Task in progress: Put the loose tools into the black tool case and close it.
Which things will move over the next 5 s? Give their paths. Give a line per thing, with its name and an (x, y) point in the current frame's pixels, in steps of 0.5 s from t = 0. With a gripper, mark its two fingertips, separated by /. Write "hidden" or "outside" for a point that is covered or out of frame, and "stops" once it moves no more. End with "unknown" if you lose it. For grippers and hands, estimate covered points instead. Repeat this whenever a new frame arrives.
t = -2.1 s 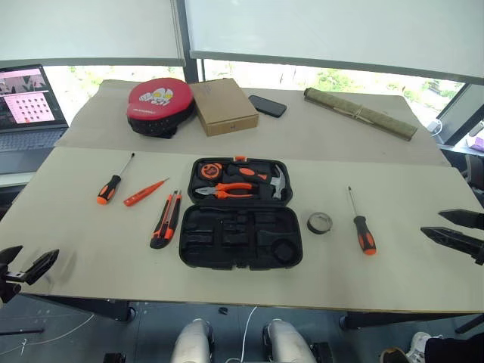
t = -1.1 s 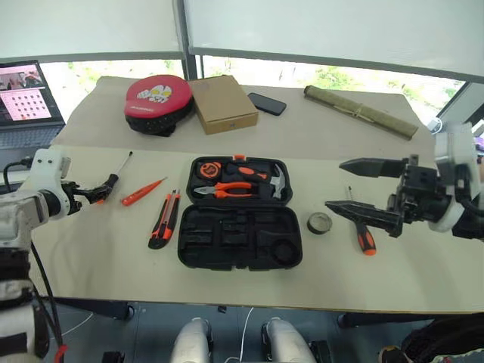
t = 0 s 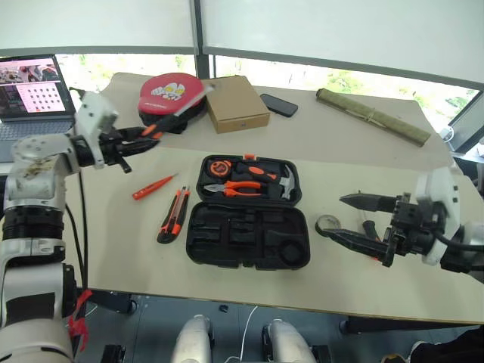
black and orange screwdriver: (174, 115) (231, 206) (239, 209) stops
black and orange screwdriver: (366, 225) (366, 225) (366, 225) (366, 225) (366, 225) (366, 225) (366, 225) (367, 226) (375, 221) (364, 205) (261, 212)
left gripper: (155, 129)/(160, 141) (211, 204)/(213, 212) (219, 205)/(219, 214) (221, 193)/(219, 216) (231, 201)/(231, 206) (237, 202)/(238, 208) (250, 181)/(252, 205) (258, 168)/(261, 204) (260, 172)/(261, 207) (242, 191)/(241, 223) (213, 210)/(209, 244)
right gripper: (339, 199)/(321, 231) (346, 205)/(326, 235) (352, 205)/(329, 234) (351, 206)/(327, 234) (344, 207)/(322, 237) (353, 214)/(329, 240) (415, 250)/(382, 263) (422, 258)/(388, 260) (387, 235)/(363, 233) (377, 213)/(364, 217) (279, 209)/(276, 221)

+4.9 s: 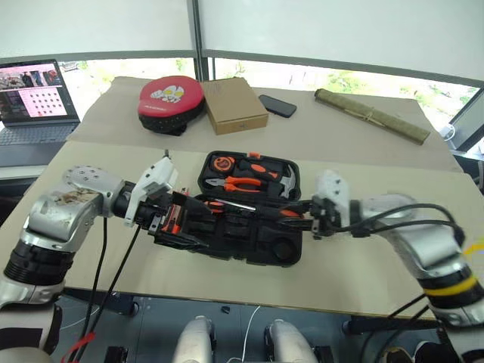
black and orange screwdriver: (261, 211) (262, 218) (262, 219) (259, 219) stops
orange voltage tester pen: hidden hidden hidden hidden hidden (149, 189) (149, 189) (149, 189) (151, 190) (185, 172) (221, 211)
left gripper: (213, 212)/(209, 246) (213, 205)/(211, 238) (213, 202)/(213, 236) (216, 198)/(216, 232) (215, 196)/(216, 228) (121, 226)/(139, 247) (120, 211)/(138, 231) (141, 181)/(155, 200) (148, 188)/(153, 194) (176, 169)/(178, 180) (210, 209)/(210, 216)
right gripper: (280, 208)/(277, 221) (277, 213)/(274, 224) (263, 197)/(261, 212) (257, 213)/(256, 219) (254, 216)/(253, 220) (286, 171)/(280, 201) (287, 182)/(278, 220) (291, 190)/(278, 228) (293, 195)/(277, 234) (316, 218)/(299, 255) (315, 215)/(297, 251)

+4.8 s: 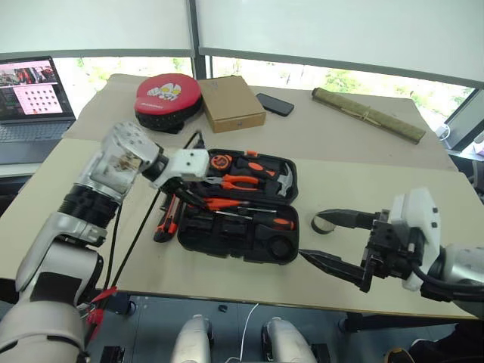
orange voltage tester pen: (222, 204) (220, 221) (220, 219) (221, 218) (220, 219) (219, 220) (218, 222) (214, 222) (219, 220) stops
left gripper: (209, 204)/(209, 211) (213, 216)/(211, 224) (212, 215)/(209, 222) (222, 208)/(221, 213) (224, 208)/(223, 213) (224, 211)/(222, 216) (222, 214)/(220, 219) (196, 198)/(194, 202) (147, 195)/(159, 205) (137, 202)/(152, 213) (171, 207)/(184, 215)
right gripper: (315, 214)/(298, 251) (315, 217)/(295, 252) (312, 214)/(291, 247) (313, 211)/(292, 244) (313, 210)/(292, 242) (313, 210)/(292, 242) (313, 209)/(292, 241) (306, 198)/(287, 229) (295, 194)/(280, 227) (287, 197)/(275, 230) (290, 201)/(274, 232)

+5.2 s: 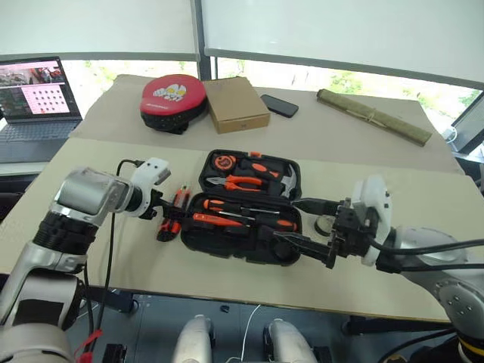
orange and black utility knife: (174, 214) (169, 208) (198, 212) (221, 230) (221, 239) (225, 239) (225, 238) (223, 239) (222, 239) (224, 240) (226, 241)
left gripper: (174, 206)/(192, 218) (172, 206)/(178, 212) (197, 205)/(200, 221) (216, 219)/(217, 241) (219, 228)/(215, 246) (229, 225)/(220, 256) (204, 216)/(203, 221) (204, 219)/(203, 223) (200, 224)/(198, 228) (201, 227)/(199, 231) (206, 228)/(203, 232)
right gripper: (291, 203)/(273, 233) (294, 204)/(275, 236) (298, 218)/(281, 252) (302, 225)/(287, 260) (306, 220)/(287, 253) (306, 216)/(285, 247) (305, 213)/(284, 245) (304, 211)/(284, 243) (304, 213)/(284, 244) stops

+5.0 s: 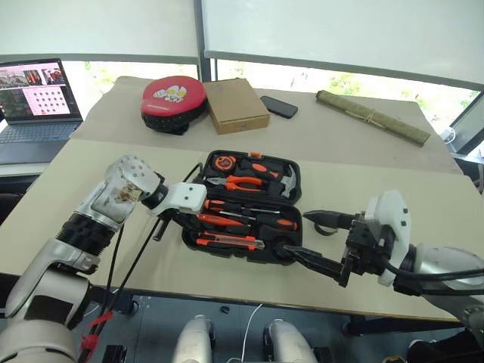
black tool case: (245, 208) (245, 208) (245, 208) (245, 208) (245, 208) (245, 208) (245, 208) (245, 208) (250, 215) (254, 230) (257, 243)
black and orange screwdriver: (240, 207) (240, 207) (240, 207) (240, 207) (240, 207) (240, 207) (240, 207) (240, 207) (244, 213) (246, 229) (247, 241)
black and orange screwdriver: (262, 219) (262, 219) (262, 219) (262, 219) (262, 219) (262, 219) (262, 219) (262, 219) (266, 226) (271, 242) (275, 256)
orange voltage tester pen: (222, 220) (222, 220) (222, 220) (222, 220) (222, 220) (222, 220) (222, 220) (222, 220) (225, 227) (227, 245) (229, 259)
orange and black utility knife: (226, 241) (226, 241) (226, 241) (226, 241) (226, 241) (226, 241) (226, 241) (226, 241) (231, 248) (235, 268) (237, 284)
roll of black tape: (325, 224) (325, 224) (325, 224) (326, 224) (313, 233) (289, 247) (288, 247) (286, 247) (290, 255) (298, 274) (303, 290)
left gripper: (206, 228)/(203, 232) (231, 191)/(226, 219) (247, 182)/(239, 217) (250, 186)/(239, 220) (247, 189)/(235, 223) (238, 196)/(227, 226) (218, 198)/(211, 217) (198, 200)/(195, 208) (194, 210)/(192, 215) (192, 232)/(191, 239) (184, 238)/(186, 253)
right gripper: (302, 215)/(283, 247) (390, 235)/(364, 256) (377, 227)/(356, 247) (328, 219)/(316, 233) (306, 233)/(300, 239) (288, 244)/(282, 253) (300, 236)/(296, 242) (312, 227)/(310, 231) (317, 229)/(316, 233) (322, 250)/(320, 254) (340, 256)/(336, 265)

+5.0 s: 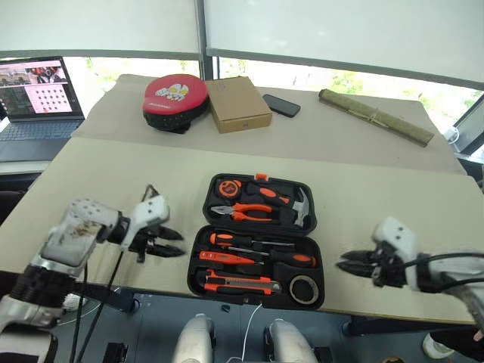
black tool case: (257, 243) (257, 243) (256, 242) (258, 230) (266, 204) (245, 233) (247, 240) (250, 243) (261, 250) (257, 248) (256, 240)
black and orange screwdriver: (247, 241) (247, 241) (246, 241) (248, 234) (255, 216) (239, 220) hidden hidden hidden hidden hidden
black and orange screwdriver: (275, 256) (275, 256) (274, 255) (274, 247) (279, 228) (262, 235) hidden hidden hidden hidden hidden
orange voltage tester pen: (229, 259) (229, 259) (228, 259) (230, 250) (237, 230) (219, 231) hidden hidden hidden hidden hidden
orange and black utility knife: (237, 284) (237, 284) (237, 284) (239, 274) (246, 251) (222, 252) hidden hidden hidden hidden hidden
roll of black tape: (303, 290) (303, 290) (303, 288) (303, 278) (306, 256) (280, 268) hidden hidden hidden hidden hidden
left gripper: (184, 238)/(186, 253) (193, 194)/(203, 203) (205, 195)/(206, 199) (205, 187)/(206, 191) (211, 169)/(210, 175) (161, 181)/(178, 198) (167, 175)/(179, 192) (213, 194)/(214, 199) (214, 215)/(214, 219) (214, 210)/(214, 213) (220, 217)/(219, 220)
right gripper: (340, 256)/(336, 265) (330, 209)/(319, 219) (307, 209)/(304, 214) (313, 201)/(310, 205) (324, 185)/(321, 189) (330, 220)/(315, 240) (309, 288)/(306, 298) (275, 277)/(273, 281) (311, 245)/(309, 248) (315, 277)/(313, 280) (309, 241)/(308, 244)

